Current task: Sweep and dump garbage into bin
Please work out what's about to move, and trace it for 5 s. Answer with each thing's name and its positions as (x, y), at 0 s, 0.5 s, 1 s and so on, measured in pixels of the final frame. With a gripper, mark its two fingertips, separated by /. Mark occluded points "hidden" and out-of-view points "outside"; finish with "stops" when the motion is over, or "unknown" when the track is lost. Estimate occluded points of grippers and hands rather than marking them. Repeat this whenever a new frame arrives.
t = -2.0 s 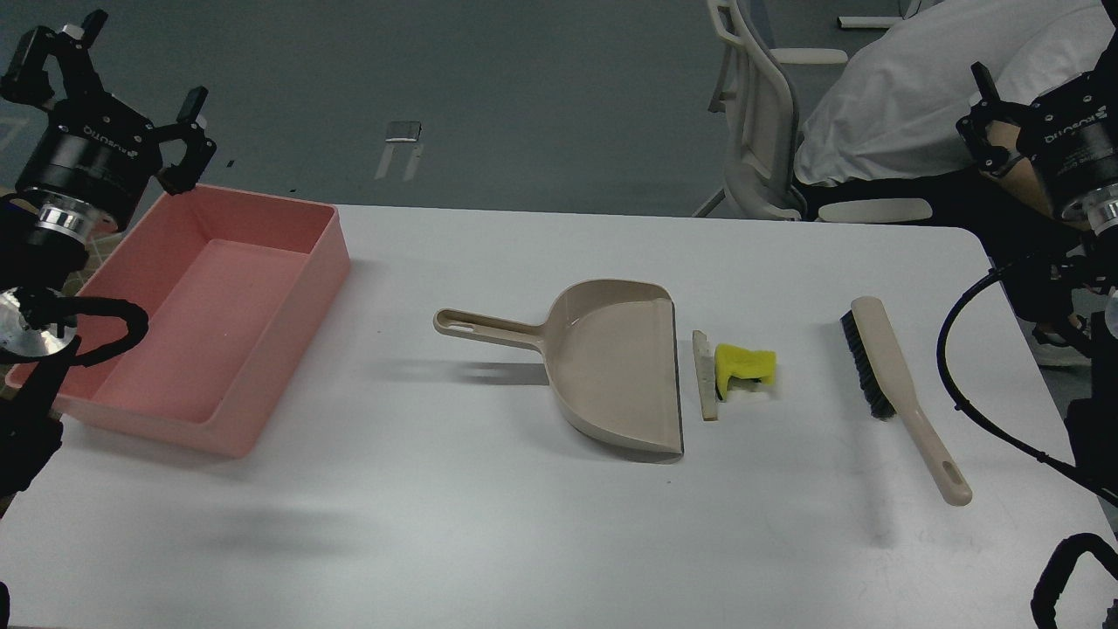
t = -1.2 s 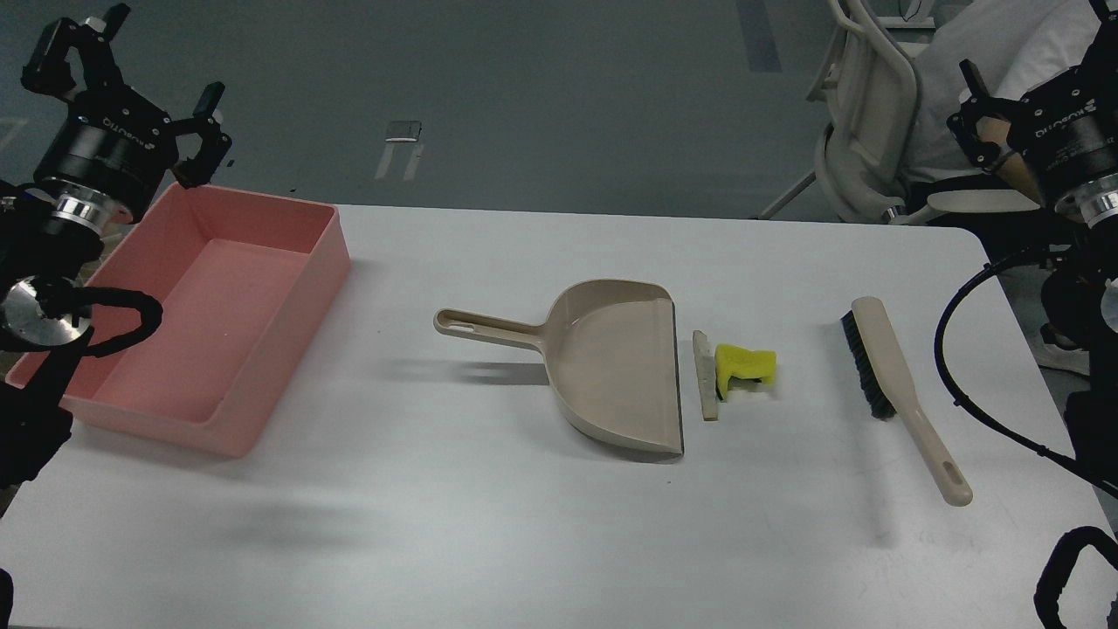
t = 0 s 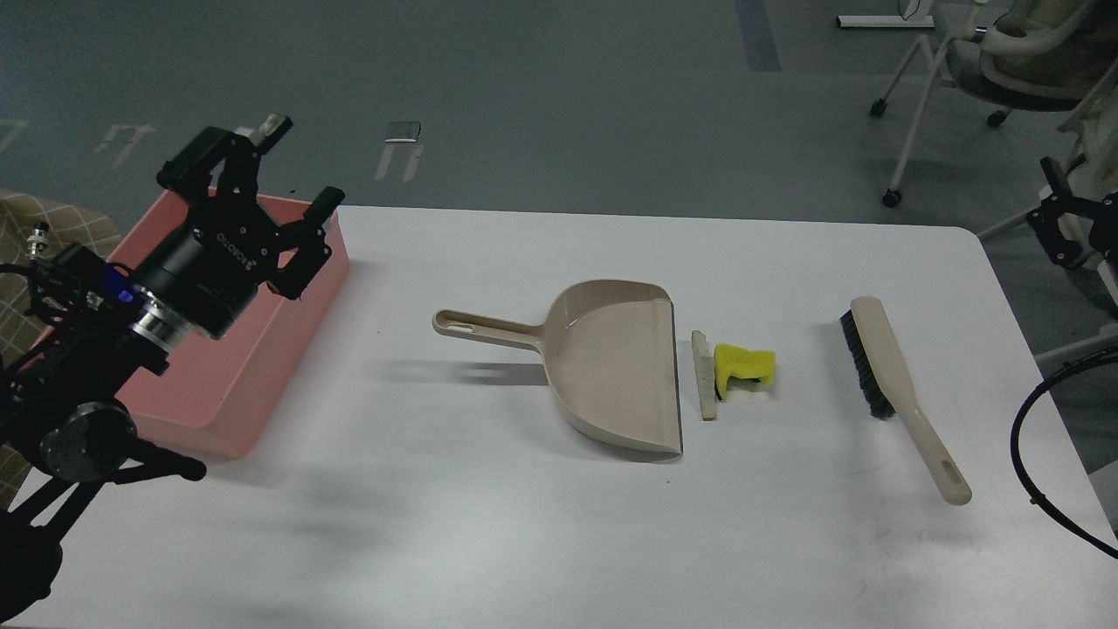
beige dustpan: (594, 360) (594, 360) (594, 360) (594, 360) (595, 358) (584, 328) (581, 328) (585, 347) (585, 348) (585, 348) (581, 368)
beige hand brush with black bristles: (896, 388) (896, 388) (896, 388) (896, 388) (896, 388) (896, 388) (896, 388) (896, 388) (891, 389) (891, 384) (850, 392)
robot's left gripper: (298, 141)/(344, 206) (452, 327)/(455, 374) (486, 324)/(484, 370) (499, 301)/(494, 342) (513, 327)/(513, 328) (502, 299)/(502, 299) (491, 300)/(491, 300) (498, 314)/(498, 314) (498, 314)/(498, 314) (497, 314)/(497, 314) (495, 340)/(495, 340)
robot's right gripper: outside/(1065, 156) outside/(1084, 168) outside/(1098, 177) outside/(1103, 184) outside/(1104, 186) outside outside (955, 359)/(1000, 376) (875, 427)/(907, 435) (890, 416)/(895, 417) (862, 423)/(862, 423)

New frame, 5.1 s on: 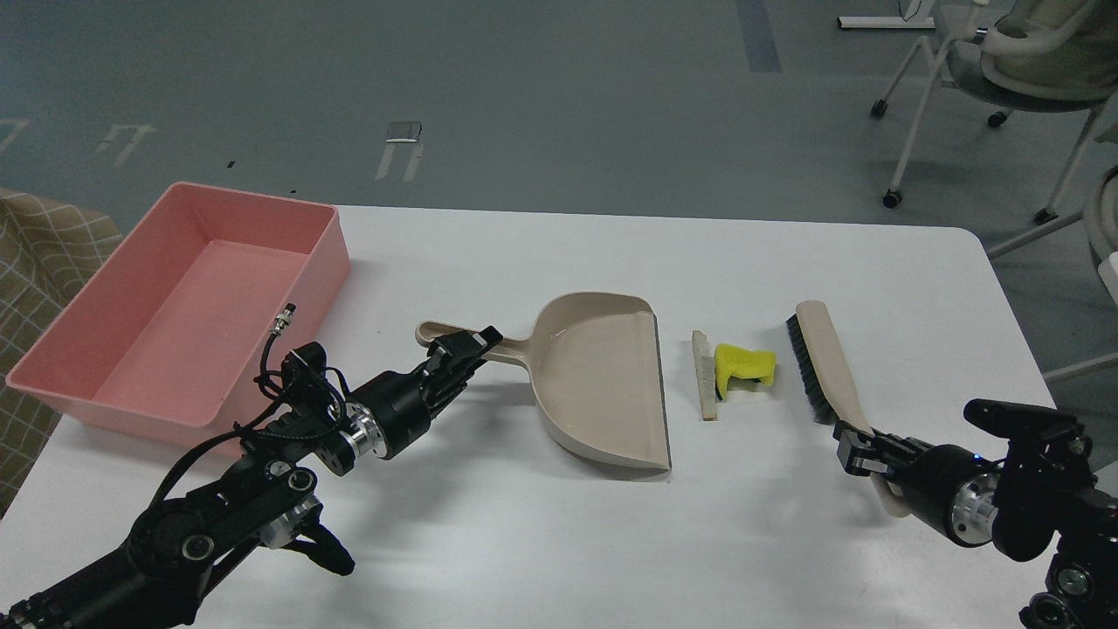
beige dustpan: (580, 374) (576, 369) (557, 315) (397, 220) (243, 162) (173, 160) (103, 158) (198, 59) (520, 190) (619, 294) (616, 336)
beige hand brush with black bristles: (838, 395) (670, 397) (676, 324) (801, 312) (860, 325) (860, 326) (861, 326) (891, 319) (998, 328) (1007, 352) (950, 382)
yellow sponge piece: (744, 367) (579, 365) (549, 320) (395, 232) (270, 188) (272, 222) (273, 257) (279, 267) (272, 286) stops
triangular bread slice: (704, 374) (558, 383) (545, 341) (398, 252) (273, 203) (263, 226) (252, 249) (232, 288) stops
robot's left gripper: (496, 344)/(496, 344) (490, 334)/(490, 334) (464, 291)/(464, 291) (321, 188)/(321, 188) (17, 144)/(17, 144) outside outside outside (409, 135)/(409, 135) (530, 280)/(530, 280) (525, 297)/(522, 317)
robot's right gripper: (843, 432)/(843, 432) (677, 434)/(677, 434) (690, 362)/(690, 362) (827, 355)/(827, 355) (868, 359)/(868, 359) (864, 355)/(864, 355) (853, 357)/(853, 357) (882, 352)/(882, 352) (1011, 361)/(1011, 361) (1028, 381)/(1028, 381) (926, 419)/(926, 419)

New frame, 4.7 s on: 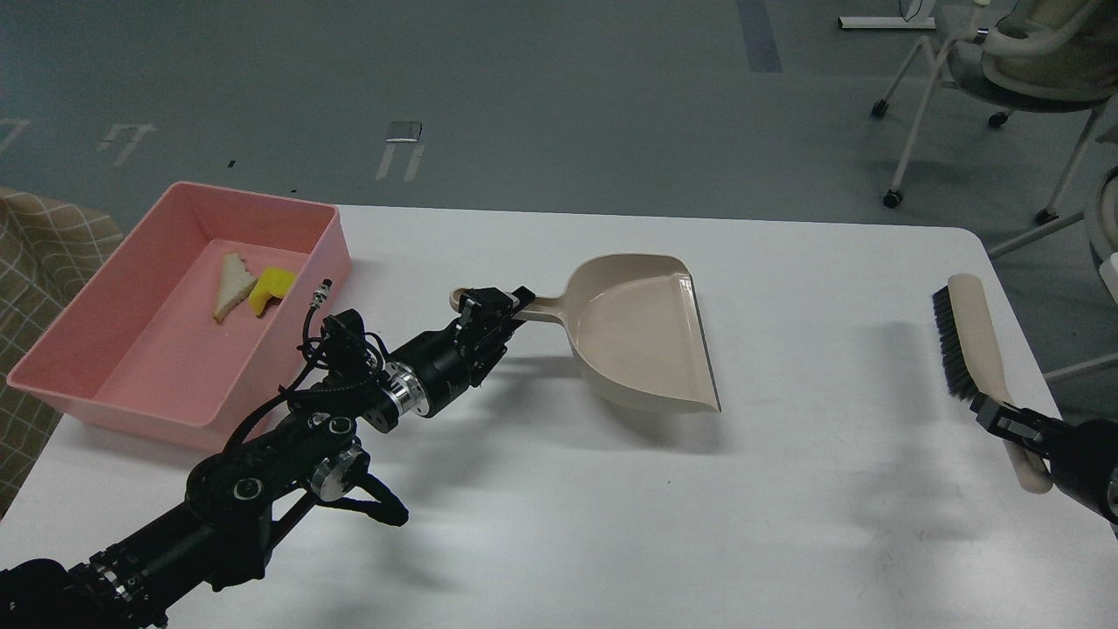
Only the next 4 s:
beige hand brush with black bristles: (984, 370) (919, 393) (919, 391) (960, 351) (948, 369) (918, 384) (884, 390) stops
robot's left gripper: (528, 303)/(528, 303) (526, 295)/(522, 325) (490, 276)/(483, 321) (426, 229)/(420, 277) (409, 209)/(405, 258) (409, 205)/(405, 255) (392, 187)/(393, 241) (274, 63)/(320, 135) (253, 57)/(315, 126)
robot's right gripper: (983, 406)/(983, 406) (912, 424)/(924, 429) (902, 416)/(941, 433) (938, 375)/(999, 406) (932, 390)/(978, 417) (920, 395)/(972, 430) (925, 367)/(978, 403) (914, 144)/(885, 212) (969, 48)/(893, 125)

